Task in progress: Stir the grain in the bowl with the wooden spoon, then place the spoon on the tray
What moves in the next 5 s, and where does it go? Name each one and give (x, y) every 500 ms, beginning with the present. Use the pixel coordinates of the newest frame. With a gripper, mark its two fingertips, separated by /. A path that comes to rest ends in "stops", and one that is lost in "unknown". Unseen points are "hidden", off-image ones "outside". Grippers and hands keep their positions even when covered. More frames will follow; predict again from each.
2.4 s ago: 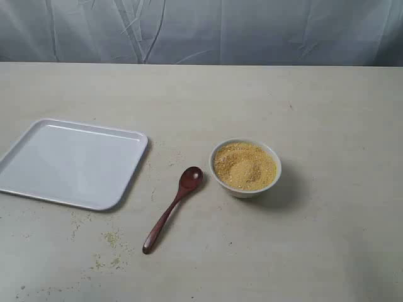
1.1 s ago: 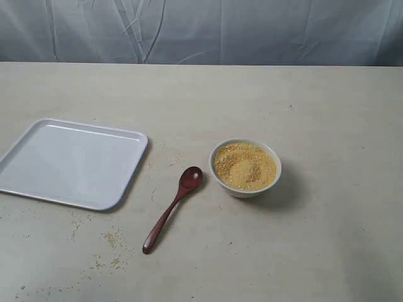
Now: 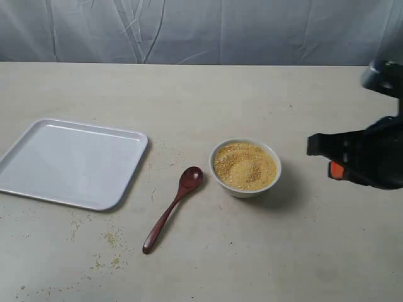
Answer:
dark wooden spoon: (174, 205) (174, 205) (174, 205) (173, 201) (171, 191) (216, 155) (255, 151) (260, 168) (261, 173) stops
robot's right gripper: (326, 166)/(326, 166) (182, 186)/(182, 186) (169, 212)/(169, 212) (155, 215)/(166, 219) (162, 221)/(170, 224) (163, 149)/(173, 149) (262, 160)/(268, 153) (265, 182)/(270, 174) (269, 186)/(282, 166) (290, 154)/(306, 140) (281, 210)/(281, 210)

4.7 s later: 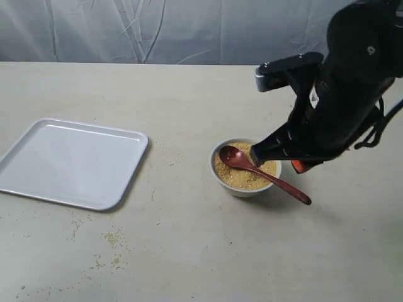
dark wooden spoon: (261, 173) (261, 173) (263, 169) (259, 162) (258, 157) stops
robot's right gripper: (293, 164)/(294, 164) (272, 211)/(273, 211) (286, 198)/(287, 198) (278, 170)/(278, 170) (293, 175)/(294, 175) (259, 176)/(259, 176) (291, 173)/(291, 173) (376, 152)/(376, 152) (285, 218)/(285, 218) (301, 178)/(301, 178) (283, 166)/(283, 166)

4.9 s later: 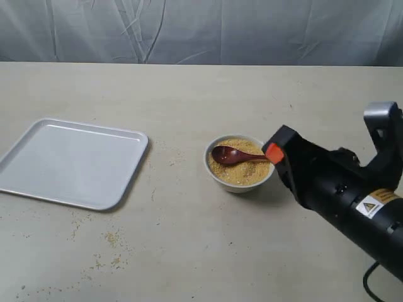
dark wooden spoon: (258, 157) (258, 157) (258, 157) (258, 157) (259, 157) (267, 151) (274, 127) (269, 116) (244, 127) (252, 113) (257, 126)
robot's right gripper: (271, 147)/(271, 147) (304, 183)/(304, 183) (298, 165)/(304, 190) (281, 152)/(288, 179) (283, 145)/(287, 164) (294, 133)/(294, 138) (299, 91)/(302, 95) (267, 91)/(273, 90) (240, 102)/(245, 102) (257, 75)/(263, 74) (246, 108)/(252, 107)

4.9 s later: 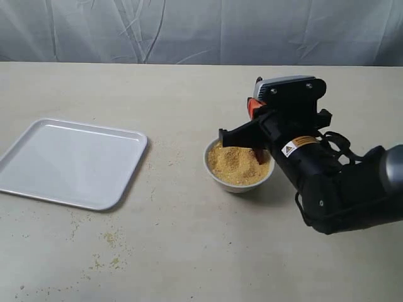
dark wooden spoon: (260, 126) (247, 127) (236, 118) (247, 130) (258, 128) (256, 121) (243, 113) (246, 129) (251, 113) (245, 116) (261, 116)
robot's right gripper: (252, 103)/(258, 101) (239, 103)/(245, 102) (234, 93)/(240, 92) (246, 105)/(251, 105) (268, 86)/(274, 86) (243, 112)/(248, 113) (239, 86)/(245, 86) (262, 105)/(267, 105) (249, 88)/(254, 88) (244, 88)/(250, 88) (253, 95)/(259, 94)

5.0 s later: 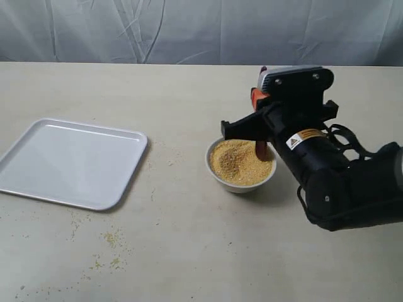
dark wooden spoon: (261, 116) (254, 118) (227, 108) (160, 111) (104, 155) (97, 164) (114, 169) (128, 172) stops
white rectangular tray: (71, 164) (71, 164) (71, 164) (71, 164) (71, 164) (65, 161) stops
robot's right gripper: (253, 95)/(259, 94) (234, 108)/(239, 106) (246, 84)/(252, 82) (125, 73)/(132, 71) (79, 146)/(84, 142) (72, 163)/(75, 160) (76, 163)/(79, 159) (102, 112)/(102, 112) (254, 143)/(254, 143) outside outside

